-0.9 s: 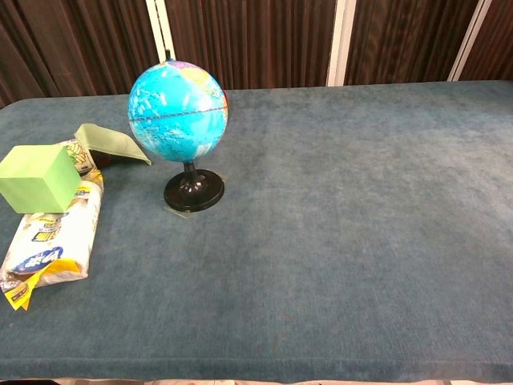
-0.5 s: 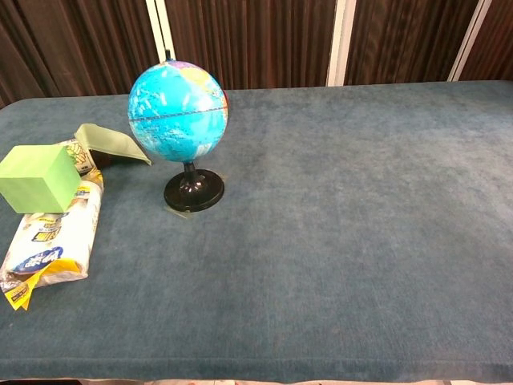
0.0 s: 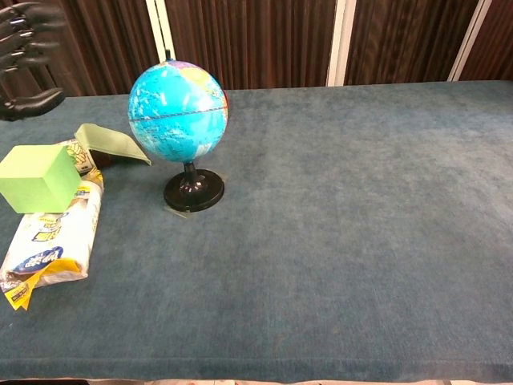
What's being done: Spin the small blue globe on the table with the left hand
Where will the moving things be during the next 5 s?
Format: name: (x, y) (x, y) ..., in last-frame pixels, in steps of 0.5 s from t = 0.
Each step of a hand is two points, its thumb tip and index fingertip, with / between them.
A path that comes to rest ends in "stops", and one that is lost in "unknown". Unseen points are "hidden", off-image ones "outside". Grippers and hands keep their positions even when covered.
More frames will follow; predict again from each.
small blue globe: (181, 126) (181, 126) (181, 126) (183, 125) (189, 124) (178, 125) (182, 126) (182, 127) (181, 124) (191, 118) (201, 119)
left robot hand: (63, 93)/(63, 16) (138, 62)/(126, 2) (156, 69)/(142, 14) (155, 71)/(141, 20) (149, 71)/(137, 25) (137, 66)/(120, 16) (148, 57)/(131, 3) (171, 69)/(155, 11) (170, 70)/(155, 18) (158, 69)/(149, 26) (161, 74)/(148, 29)

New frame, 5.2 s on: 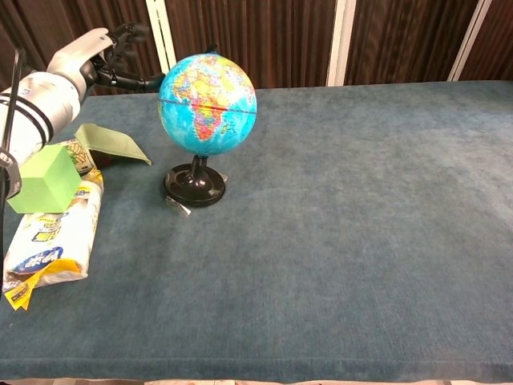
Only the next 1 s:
small blue globe: (205, 120) (179, 126) (181, 126)
left robot hand: (164, 77)/(148, 30) (135, 66)/(118, 15) (73, 109)/(79, 38)

